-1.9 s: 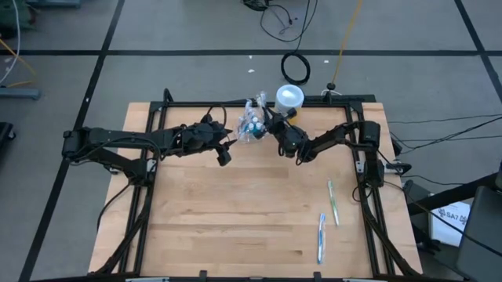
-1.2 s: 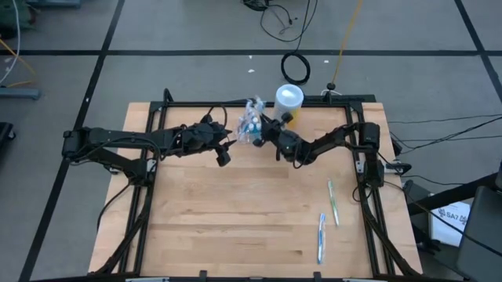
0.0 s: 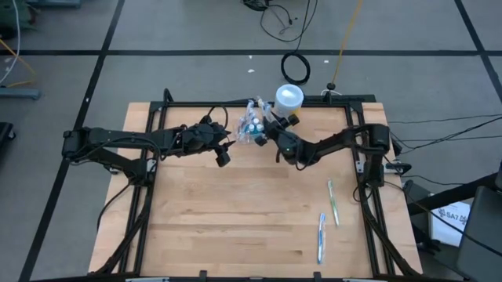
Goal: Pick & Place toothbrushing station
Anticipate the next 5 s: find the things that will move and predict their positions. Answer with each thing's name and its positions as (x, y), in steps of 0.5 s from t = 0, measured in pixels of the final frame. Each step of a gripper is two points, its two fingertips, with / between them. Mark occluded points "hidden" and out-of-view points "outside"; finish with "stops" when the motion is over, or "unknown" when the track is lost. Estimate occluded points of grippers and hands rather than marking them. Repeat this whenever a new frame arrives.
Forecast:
green wrapped toothbrush: (333, 202) (333, 202) (333, 202) (333, 202) (333, 202) (330, 200) (318, 192) (277, 166) (268, 161) stops
robot's left gripper: (231, 133)/(235, 141) (232, 134)/(236, 142) (232, 134)/(236, 143) (233, 136)/(236, 145) (234, 136)/(237, 144) (234, 136)/(237, 144) (234, 135)/(238, 144) (238, 141)/(241, 150) (255, 146)/(257, 155) (263, 155)/(262, 164) (264, 154)/(263, 163)
robot's right gripper: (264, 117)/(271, 112) (267, 139)/(272, 132) (289, 186)/(292, 179) (332, 198)/(338, 194) (334, 194)/(340, 190) (328, 192)/(332, 189) (309, 191)/(309, 191) (272, 165)/(272, 165) (267, 158)/(267, 158) stops

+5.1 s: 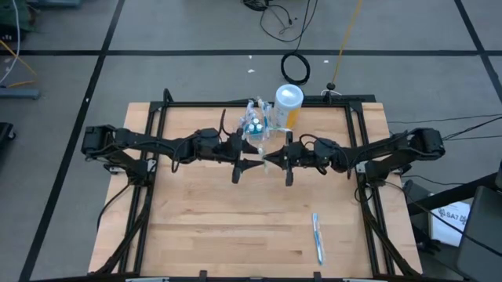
green wrapped toothbrush: (264, 159) (260, 159) (259, 157) (253, 145) (238, 119) (235, 115) (236, 117) stops
robot's left gripper: (264, 153)/(264, 163) (263, 155)/(263, 160) (263, 155)/(263, 156) (258, 146)/(259, 148) (240, 111)/(241, 112) (238, 112)/(240, 114) (241, 117)/(243, 119) (234, 124)/(237, 127) (243, 134)/(245, 138) stops
robot's right gripper: (264, 157)/(264, 157) (259, 156)/(259, 156) (259, 159)/(259, 156) (267, 155)/(268, 148) (278, 155)/(280, 148) (278, 155)/(280, 148) (278, 155)/(280, 148) (278, 155)/(280, 148) (278, 155)/(280, 148) (278, 155)/(280, 148) (279, 159)/(280, 153)

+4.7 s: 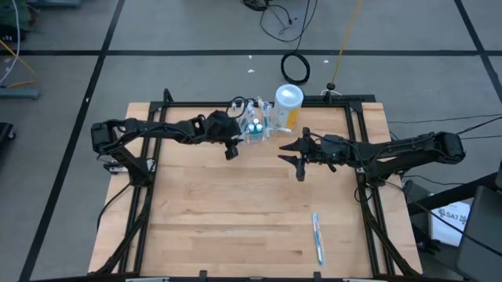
blue wrapped toothbrush: (318, 238) (318, 238) (318, 238) (318, 238) (318, 238) (316, 239) (315, 238) (294, 221) (277, 172) (271, 133) (268, 118)
robot's left gripper: (242, 135)/(243, 140) (244, 139)/(246, 144) (249, 145)/(250, 150) (249, 147)/(250, 153) (251, 147)/(251, 152) (252, 145)/(253, 151) (252, 145)/(253, 151) (256, 149)/(257, 155) (251, 144)/(253, 150) stops
robot's right gripper: (278, 155)/(280, 148) (278, 171)/(278, 165) (272, 206)/(272, 202) (311, 223)/(313, 220) (318, 224)/(321, 220) (311, 229)/(314, 226) (314, 226)/(314, 225) (293, 216)/(293, 216) (276, 168)/(276, 168) (274, 127)/(274, 127) (273, 113)/(273, 113)

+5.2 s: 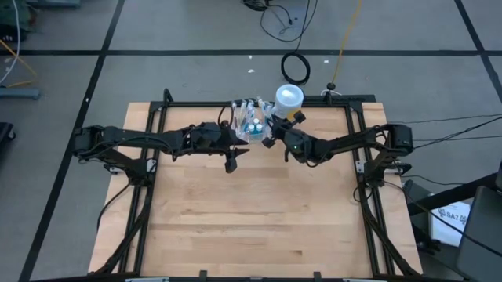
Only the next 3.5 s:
robot's left gripper: (248, 144)/(249, 150) (248, 144)/(249, 150) (244, 141)/(245, 147) (226, 141)/(228, 147) (205, 143)/(206, 149) (200, 152)/(201, 159) (200, 157)/(200, 163) (201, 160)/(201, 167)
robot's right gripper: (273, 115)/(273, 115) (271, 123)/(271, 123) (270, 127)/(272, 124) (283, 145)/(286, 137) (304, 166)/(304, 163) (314, 174)/(314, 174) (320, 190)/(320, 190) (318, 190)/(318, 190)

